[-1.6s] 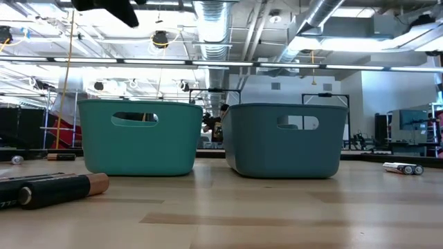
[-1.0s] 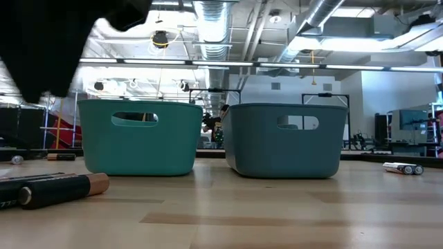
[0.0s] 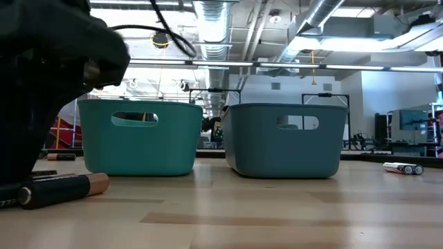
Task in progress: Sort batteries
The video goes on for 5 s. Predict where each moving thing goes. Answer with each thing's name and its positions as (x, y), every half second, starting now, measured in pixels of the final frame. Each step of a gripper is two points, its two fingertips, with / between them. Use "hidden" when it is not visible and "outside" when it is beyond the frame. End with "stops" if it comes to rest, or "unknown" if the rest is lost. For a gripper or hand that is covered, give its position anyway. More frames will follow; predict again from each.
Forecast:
black and copper battery: (19, 179) hidden hidden (180, 33) (245, 73) hidden hidden hidden hidden hidden hidden
robot's left gripper: outside/(15, 188) outside outside/(1, 61) (212, 31)/(216, 28) (259, 122)/(261, 120) (252, 157)/(258, 155) (257, 94)/(260, 87) (182, 50)/(180, 41) (115, 91)/(114, 82) (109, 95)/(112, 87) (110, 99)/(116, 91)
robot's right gripper: outside outside outside outside outside outside outside (404, 93)/(423, 102) (290, 85)/(301, 91) (297, 104)/(303, 107) (305, 139)/(307, 141)

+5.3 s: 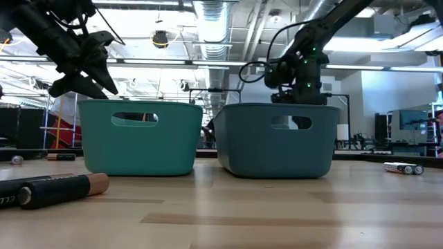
robot's left gripper: (110, 100)/(117, 93) (110, 100)/(117, 93) (110, 100)/(117, 93) (110, 100)/(117, 93) (110, 99)/(116, 92) (105, 103)/(111, 96) (92, 103)/(97, 97) (90, 103)/(95, 96) (91, 102)/(95, 96) (103, 90)/(104, 87) (82, 116)/(80, 117)
robot's right gripper: (306, 146)/(304, 147) (319, 172)/(313, 170) (316, 169)/(315, 169) (312, 131)/(312, 131) (250, 62)/(251, 62) (166, 74)/(166, 75) (166, 147)/(166, 147) (165, 149)/(170, 149) (162, 100)/(170, 105) (216, 42)/(221, 48) (269, 53)/(275, 62)

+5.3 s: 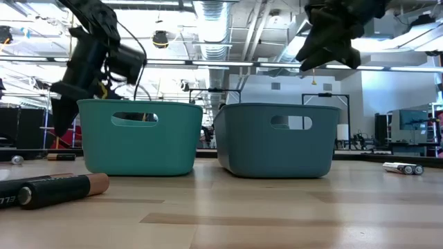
black and copper battery: (61, 157) (62, 157) (63, 157) (102, 145) (166, 124) (231, 103) hidden hidden hidden hidden hidden
robot's left gripper: (57, 136)/(56, 137) (62, 157)/(60, 159) (63, 164)/(61, 166) (74, 152)/(74, 152) (125, 89)/(126, 88) (234, 70)/(235, 69) (276, 137)/(278, 137) (268, 151)/(274, 150) (272, 118)/(277, 116) (209, 61)/(212, 57) (129, 68)/(133, 65)
robot's right gripper: (295, 60)/(300, 69) (317, 47)/(320, 57) (320, 45)/(322, 56) (339, 62)/(341, 71) (370, 88)/(371, 96) (387, 114)/(386, 122) (385, 106)/(384, 116) (387, 106)/(385, 116) (386, 106)/(385, 115) (388, 107)/(387, 117) (371, 94)/(373, 104)

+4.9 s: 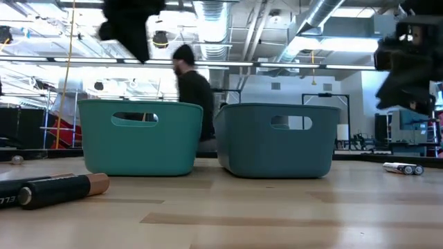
silver and black battery: (408, 169) (408, 169) (411, 169) (417, 169) (401, 141) (352, 68) hidden hidden hidden hidden hidden
robot's left gripper: (145, 63)/(149, 59) (82, 101)/(86, 98) (46, 114)/(47, 111) (33, 113)/(32, 109) (18, 114)/(16, 110) outside outside outside outside outside outside
robot's right gripper: (376, 100)/(378, 110) (377, 110)/(385, 115) (400, 156)/(414, 156) (405, 178)/(418, 176) (417, 169)/(418, 169) (343, 75)/(344, 75) (192, 54)/(194, 55) (156, 145)/(157, 145) (152, 151)/(159, 151) (157, 114)/(172, 119) (201, 28)/(212, 37)

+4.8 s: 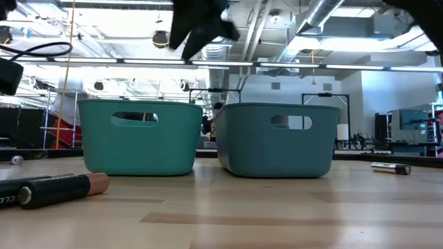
robot's left gripper: outside outside outside outside outside outside outside outside outside outside (43, 57)/(43, 55)
robot's right gripper: (171, 50)/(183, 60) outside/(263, 5) (349, 17)/(358, 25) (413, 22)/(420, 36) outside outside outside outside outside outside outside

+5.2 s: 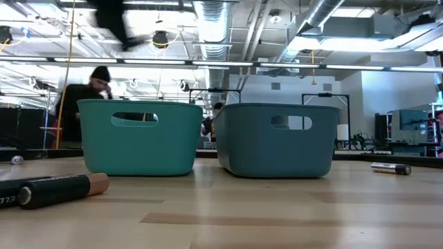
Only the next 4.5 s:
robot's left gripper: (135, 50)/(136, 49) (255, 103)/(256, 103) (255, 155)/(256, 155) (264, 123)/(269, 120) (259, 27)/(262, 12) outside outside outside outside (83, 8)/outside
robot's right gripper: outside outside outside outside outside outside outside outside outside (376, 27)/(376, 28)

